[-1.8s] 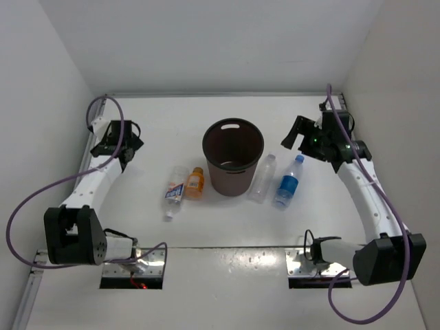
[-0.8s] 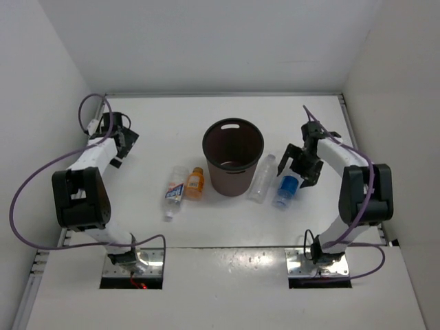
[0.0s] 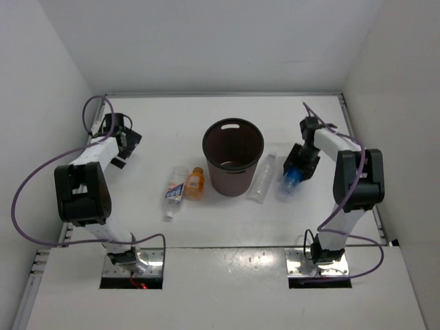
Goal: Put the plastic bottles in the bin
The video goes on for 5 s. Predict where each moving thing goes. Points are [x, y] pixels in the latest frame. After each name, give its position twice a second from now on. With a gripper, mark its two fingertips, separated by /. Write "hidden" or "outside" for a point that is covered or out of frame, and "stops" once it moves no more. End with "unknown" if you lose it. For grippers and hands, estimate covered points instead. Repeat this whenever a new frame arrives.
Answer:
blue-label bottle with blue cap: [293, 176] [300, 91] [262, 100] [232, 143] [234, 156] [241, 158] [236, 167] [233, 168] stops
clear bottle with blue-orange label: [175, 192] [175, 192] [175, 192] [175, 192] [175, 192] [175, 193] [175, 195] [175, 195] [175, 160] [185, 118] [210, 119]
robot's left gripper: [125, 163]/[137, 144] [127, 165]/[138, 146] [145, 159]/[161, 143] [152, 166]/[170, 152] [160, 166]/[182, 160] [160, 171]/[181, 167] [162, 167]/[185, 164] [168, 186]/[189, 186] [169, 180]/[185, 180] [161, 98]/[179, 92] [216, 108]/[234, 110]
robot's right gripper: [286, 175]/[298, 182] [293, 81]/[306, 89] [246, 113]/[258, 112] [225, 140]/[249, 135] [237, 113]/[264, 111] [244, 121]/[271, 119] [242, 127]/[268, 126] [240, 132]/[266, 131] [243, 132]/[269, 131] [249, 135]/[276, 135] [266, 129]/[294, 136]

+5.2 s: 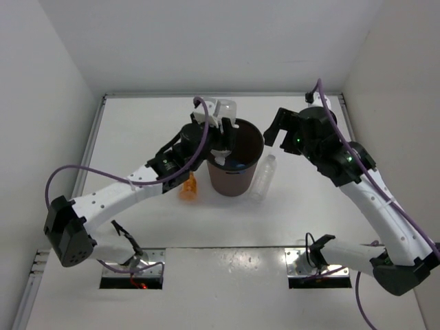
clear bottle with blue-orange label: [224, 131] [223, 148] [223, 163] [223, 163] [223, 163] [223, 163] [223, 163] [223, 163] [222, 163] [220, 161] [219, 160]
clear unlabelled bottle: [263, 179] [263, 179] [263, 179] [263, 179] [264, 179] [287, 142] [295, 99] [257, 105] [238, 122] [233, 129] [230, 133]
small orange bottle: [188, 186] [194, 185] [198, 184] [194, 185] stops
robot's left gripper: [218, 124]/[237, 128] [212, 104]/[240, 107] [137, 116]/[161, 100] [139, 161]/[159, 147] [149, 167]/[169, 154] [153, 166]/[173, 154] [154, 164]/[175, 153] [155, 161]/[176, 152] [155, 165]/[177, 156] [157, 171]/[178, 162] [164, 176]/[185, 167]
robot's right gripper: [266, 133]/[293, 140] [269, 138]/[296, 147] [270, 151]/[293, 165] [260, 171]/[279, 186] [256, 177]/[270, 189] [281, 159]/[294, 168] [287, 92]/[302, 100] [237, 111]/[252, 110] [227, 128]/[243, 125] [219, 105]/[246, 101] [244, 91]/[274, 90]

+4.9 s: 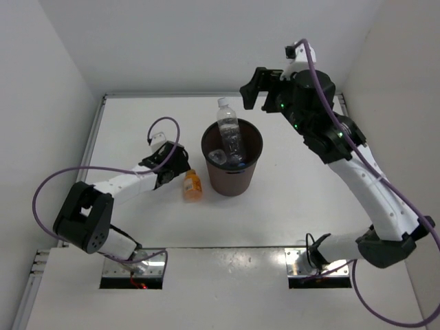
small orange bottle: [192, 186] [195, 186] [195, 185] [187, 183] [177, 166] [185, 145] [207, 144] [220, 149] [224, 154] stops
robot's left gripper: [162, 175]/[183, 166] [175, 175]/[195, 167] [181, 181]/[202, 176] [185, 187]/[202, 184] [170, 170]/[186, 166] [181, 111]/[199, 108] [212, 128]/[234, 130] [194, 122]/[222, 120] [132, 132]/[158, 118] [126, 161]/[150, 148] [134, 162]/[159, 154]
robot's right gripper: [242, 88]/[272, 87] [243, 102]/[272, 101] [247, 105]/[276, 104] [248, 109]/[277, 109] [252, 108]/[281, 109] [258, 110]/[288, 111] [266, 112]/[296, 115] [268, 114]/[298, 118] [260, 123]/[290, 126] [258, 139]/[286, 138] [276, 144]/[306, 142]

